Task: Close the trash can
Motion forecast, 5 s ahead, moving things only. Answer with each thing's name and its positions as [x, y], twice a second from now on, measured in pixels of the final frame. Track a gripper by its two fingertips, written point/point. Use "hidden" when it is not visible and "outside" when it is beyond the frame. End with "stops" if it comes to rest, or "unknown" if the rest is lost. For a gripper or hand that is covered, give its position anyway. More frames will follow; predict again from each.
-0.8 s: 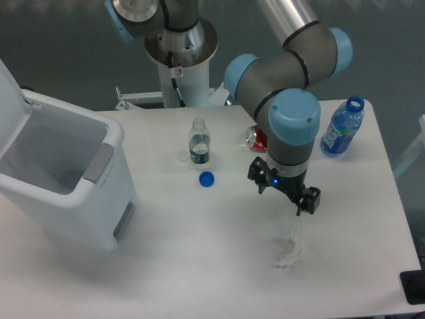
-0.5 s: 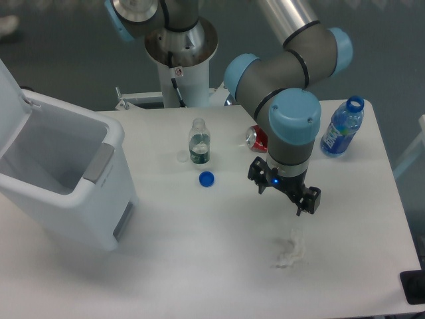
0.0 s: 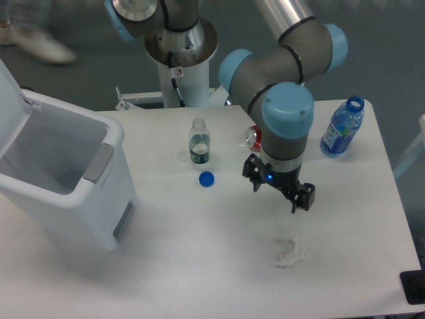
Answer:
gripper: [294, 209]/[259, 189] [270, 186]/[234, 169] [189, 167]/[174, 161] [120, 86]/[120, 86] [51, 41]/[51, 41] outside outside outside outside outside outside

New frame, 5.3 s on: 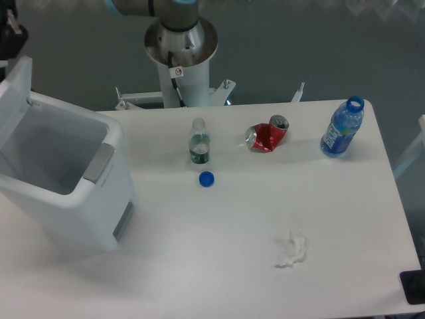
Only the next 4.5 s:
white trash can lid: [10, 104] [18, 116] [32, 127] [45, 138] [48, 141] [50, 142] [51, 143] stops
gripper: outside [28, 100]/[28, 100] [53, 113]/[53, 113] [70, 131]/[70, 131] [73, 142]/[73, 142] [76, 150]/[76, 150] [77, 155]/[77, 155] [78, 157]/[78, 157] [80, 162]/[80, 162] [145, 165]/[101, 149]

